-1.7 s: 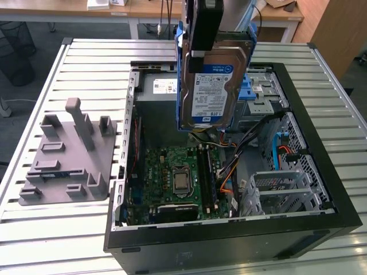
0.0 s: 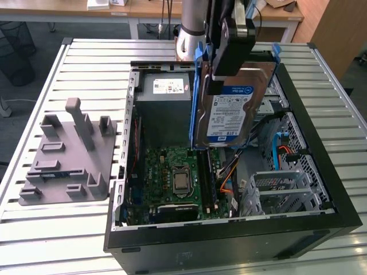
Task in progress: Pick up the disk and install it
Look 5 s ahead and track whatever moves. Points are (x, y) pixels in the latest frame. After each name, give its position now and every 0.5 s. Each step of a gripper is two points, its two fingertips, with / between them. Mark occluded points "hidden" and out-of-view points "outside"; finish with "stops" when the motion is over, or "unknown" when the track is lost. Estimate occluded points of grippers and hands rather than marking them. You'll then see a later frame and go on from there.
hard drive in blue caddy: (231, 100) (236, 107) (242, 114) (248, 122) (255, 127) (263, 129) (268, 134) (276, 137) (285, 139) (289, 141) (293, 142)
gripper: (200, 107)/(202, 120) (203, 116)/(205, 131) (205, 126)/(207, 141) (212, 130)/(215, 146) (226, 131)/(230, 147) (235, 133)/(240, 149) (239, 137)/(244, 153) (251, 139)/(256, 155) (265, 140)/(270, 156) (276, 141)/(282, 157) (282, 142)/(288, 158)

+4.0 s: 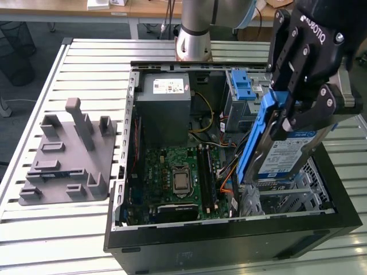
hard drive in blue caddy: (285, 139) (289, 141) (293, 142) (297, 144) (302, 145) stops
gripper: (265, 140)/(270, 156) (276, 141)/(282, 157) (282, 142)/(288, 158) (287, 143)/(293, 159) (290, 144)/(297, 160) stops

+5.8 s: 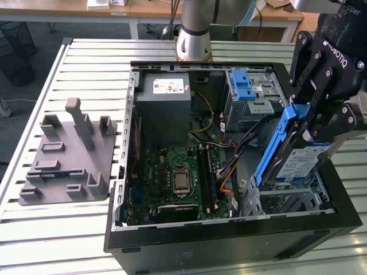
hard drive in blue caddy: (300, 148) (300, 150) (299, 150) (296, 156) (280, 182) (274, 192) stops
gripper: (290, 147)/(296, 162) (289, 148)/(295, 163) (288, 149)/(294, 164) (288, 149)/(294, 164) (287, 149)/(294, 166) (285, 151)/(292, 170) (283, 156)/(289, 171) (283, 165)/(285, 169) (282, 170)/(282, 170) (281, 170)/(282, 170) (280, 173)/(280, 173)

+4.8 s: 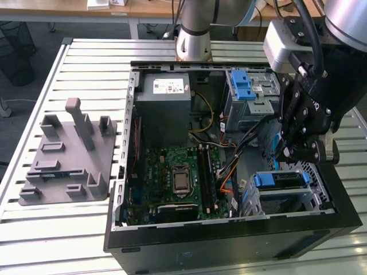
gripper: (281, 171)/(281, 172) (279, 174)/(279, 175) (278, 175)/(278, 175) (278, 175)/(278, 176) (278, 175)/(278, 176) (278, 175)/(278, 176) (278, 175)/(278, 176) (281, 175)/(282, 176) (291, 176)/(291, 176) (297, 176)/(298, 176) (298, 175)/(298, 175)

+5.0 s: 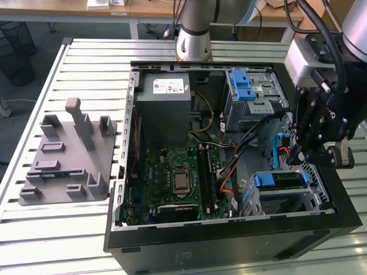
gripper: (298, 175)/(298, 175) (298, 170)/(298, 171) (299, 168)/(299, 169) (300, 169)/(300, 170) (299, 168)/(301, 172) (298, 167)/(301, 175) (297, 169)/(300, 176) (298, 170)/(300, 176) (298, 171)/(299, 174) (299, 172)/(301, 175) (300, 176)/(301, 179)

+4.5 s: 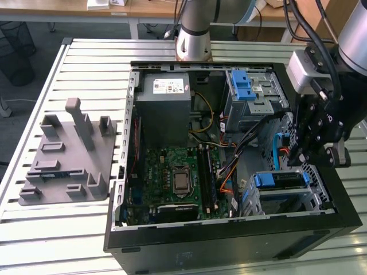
black connector with red wires: (294, 160) (294, 162) (294, 163) (294, 165) (294, 167) (294, 168) stops
gripper: (299, 172)/(301, 175) (300, 176)/(301, 179) (299, 177)/(301, 181) (300, 177)/(302, 181) (300, 178)/(302, 181) (300, 179)/(301, 183) stops

